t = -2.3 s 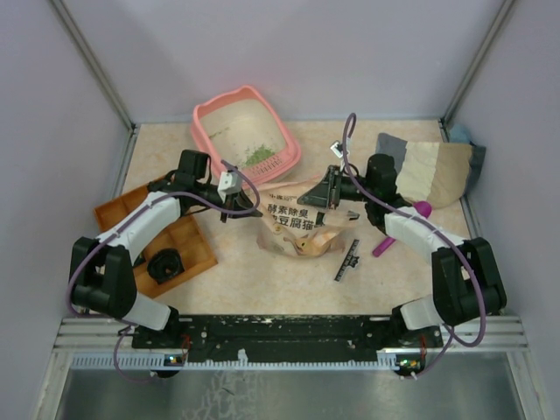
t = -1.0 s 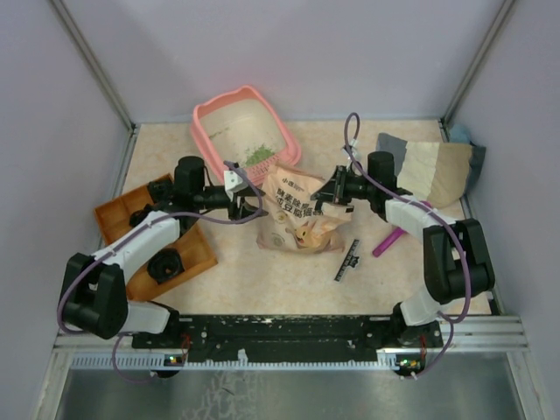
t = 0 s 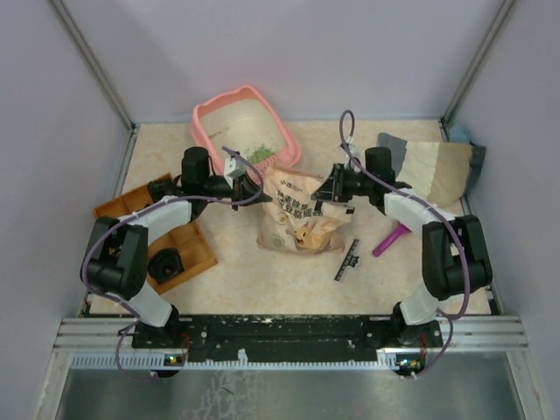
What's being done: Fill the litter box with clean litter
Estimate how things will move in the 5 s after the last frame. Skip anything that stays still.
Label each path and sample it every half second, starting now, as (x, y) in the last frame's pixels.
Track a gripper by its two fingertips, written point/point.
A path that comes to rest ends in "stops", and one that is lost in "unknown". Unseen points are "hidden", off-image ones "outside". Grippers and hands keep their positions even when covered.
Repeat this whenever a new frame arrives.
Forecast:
peach cat litter bag: (298, 213) (297, 213) (296, 211) (295, 211) (294, 211) (294, 211) (293, 212) (296, 213) (299, 214) (301, 220) (299, 229)
robot's left gripper: (272, 199)/(272, 199) (271, 199)/(271, 199) (271, 198)/(271, 198) (270, 198)/(270, 198) (270, 199)/(270, 199) (269, 199)/(269, 199) (266, 200)/(266, 200) (263, 202)/(263, 202) (263, 184)/(262, 202) (284, 193)/(280, 211) (277, 210)/(277, 210)
robot's right gripper: (312, 197)/(315, 197) (339, 185)/(353, 175) (331, 233)/(337, 217) (326, 226)/(332, 209) (325, 218)/(331, 200) (323, 224)/(327, 206) (327, 217)/(327, 216) (337, 218)/(337, 217) (341, 220)/(341, 219) stops

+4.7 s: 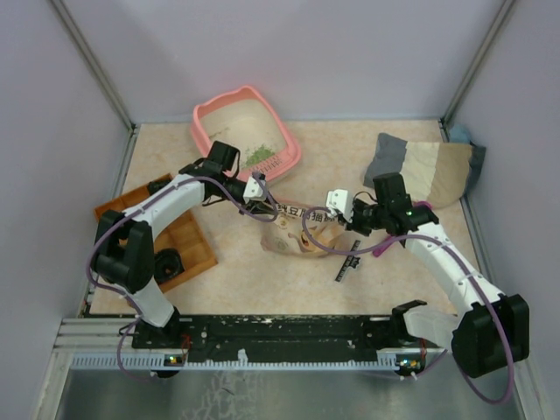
peach cat litter bag: (301, 229) (298, 229) (296, 229) (295, 225) (293, 212) (293, 211) (293, 211) (294, 211) (294, 213) (295, 214) (296, 218)
robot's left gripper: (279, 207)/(277, 212) (273, 211)/(273, 211) (270, 211)/(270, 211) (269, 209)/(269, 209) (272, 180)/(271, 200) (267, 175)/(267, 195) (263, 179)/(265, 197) (267, 190)/(267, 191) (264, 200)/(264, 200) (263, 201)/(263, 201) (261, 205)/(261, 205)
robot's right gripper: (341, 223)/(342, 222) (342, 223)/(343, 217) (314, 228)/(318, 209) (308, 216)/(308, 215) (308, 209)/(308, 208) (309, 209)/(309, 208) (309, 209)/(309, 209) (311, 209)/(311, 208) (314, 218)/(318, 202) (293, 219)/(295, 199) (287, 221)/(288, 206)

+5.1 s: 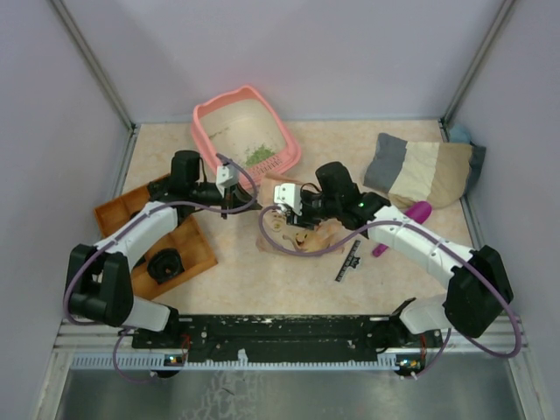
peach cat litter bag: (296, 219) (297, 223) (297, 225) (298, 230) (297, 230) (294, 231) (291, 231) (290, 231) (291, 232) (291, 226) (290, 227)
robot's left gripper: (261, 206)/(261, 206) (258, 208)/(258, 216) (264, 205)/(261, 222) (268, 210)/(267, 218) (265, 214)/(265, 214) (260, 213)/(260, 213) (259, 213)/(259, 213) (259, 214)/(259, 214) (257, 214)/(257, 214) (256, 210)/(256, 210) (254, 210)/(254, 210)
robot's right gripper: (287, 221)/(288, 207) (285, 221)/(285, 220) (285, 221)/(285, 220) (287, 221)/(287, 220) (313, 229)/(314, 214) (333, 233)/(335, 220) (329, 228)/(332, 214) (326, 225)/(327, 211) (327, 219)/(327, 219) (337, 215)/(337, 215) (336, 210)/(338, 203)

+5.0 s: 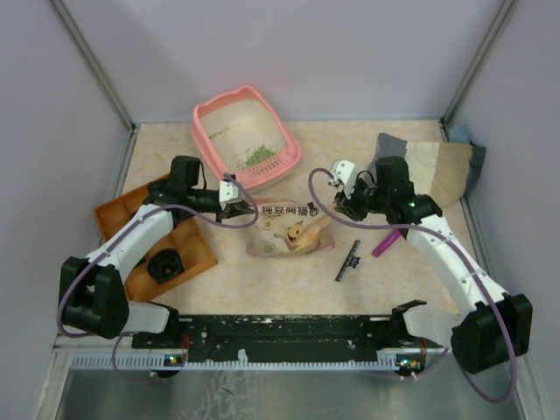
peach cat litter bag: (290, 228) (291, 228) (291, 228) (290, 227) (289, 227) (284, 225) (275, 217) (271, 212) stops
black and white bag clip: (349, 261) (349, 261) (349, 261) (346, 259) (336, 250) (300, 261) (308, 253) (311, 251) (301, 235) (288, 214) (279, 198)
robot's left gripper: (254, 210)/(254, 210) (253, 209)/(253, 209) (253, 209)/(253, 209) (253, 208)/(253, 208) (251, 207)/(251, 207) (249, 203)/(249, 203) (237, 193)/(237, 193) (226, 180)/(229, 183) (218, 155)/(230, 162) (254, 198)/(256, 210) (268, 216)/(268, 219)
robot's right gripper: (335, 207)/(338, 201) (347, 212)/(358, 213) (363, 246)/(375, 255) (353, 254)/(355, 256) (340, 241)/(341, 241) (306, 261)/(307, 260) (314, 252)/(314, 252) (316, 252)/(317, 252) (309, 240)/(310, 240) (296, 212)/(296, 211) (287, 206)/(287, 206)

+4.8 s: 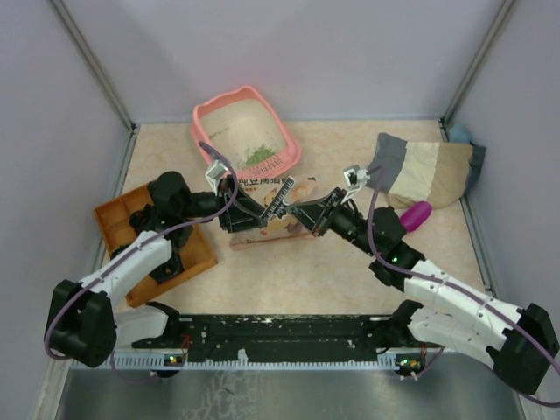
black and white bag clip: (279, 199) (279, 196) (279, 193) (281, 194) (302, 203) (307, 211) (311, 217) (311, 217) (312, 216) (317, 216) (324, 217)
robot's left gripper: (267, 212)/(267, 221) (270, 217)/(270, 217) (275, 213)/(275, 213) (276, 208)/(274, 217) (256, 170)/(266, 181) (243, 150)/(252, 161) (249, 171)/(254, 180) (252, 170)/(257, 179) (251, 174)/(255, 183) (252, 188)/(253, 190) (259, 203)/(259, 203)
robot's right gripper: (287, 206)/(287, 206) (284, 206)/(294, 199) (285, 201)/(289, 196) (287, 198)/(288, 197) (312, 206)/(313, 205) (320, 219)/(322, 217) (318, 219)/(320, 217) (319, 218)/(321, 217) (321, 218)/(323, 216) (323, 217)/(324, 215) (339, 217)/(341, 215)

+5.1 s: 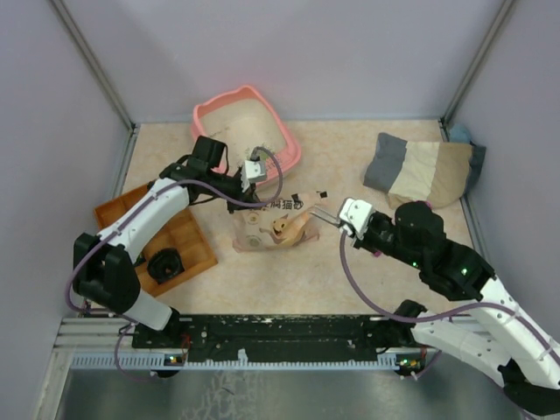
peach cat litter bag: (277, 222) (277, 231) (278, 236) (278, 236) (278, 236) (278, 236) (278, 236) (278, 237) (277, 237) (276, 236) (275, 228)
black and white bag clip: (326, 217) (299, 214) (291, 215) (290, 216) (292, 215) (292, 215) (292, 216) (293, 217) (295, 217) (296, 214) (292, 193)
robot's left gripper: (263, 207)/(263, 207) (266, 221)/(266, 221) (268, 223)/(268, 223) (269, 224)/(269, 224) (269, 224)/(269, 224) (270, 225)/(270, 225) (271, 224)/(271, 224) (270, 224)/(270, 224) (271, 226)/(271, 226) (268, 222)/(268, 222) (272, 205)/(273, 208)
robot's right gripper: (343, 222)/(344, 219) (345, 219)/(346, 216) (337, 209)/(337, 206) (329, 208)/(329, 206) (320, 208)/(319, 205) (314, 211)/(313, 209) (314, 213)/(312, 209) (308, 222)/(301, 202) (305, 221)/(301, 196) (313, 222)/(320, 195) (319, 214)/(337, 195)

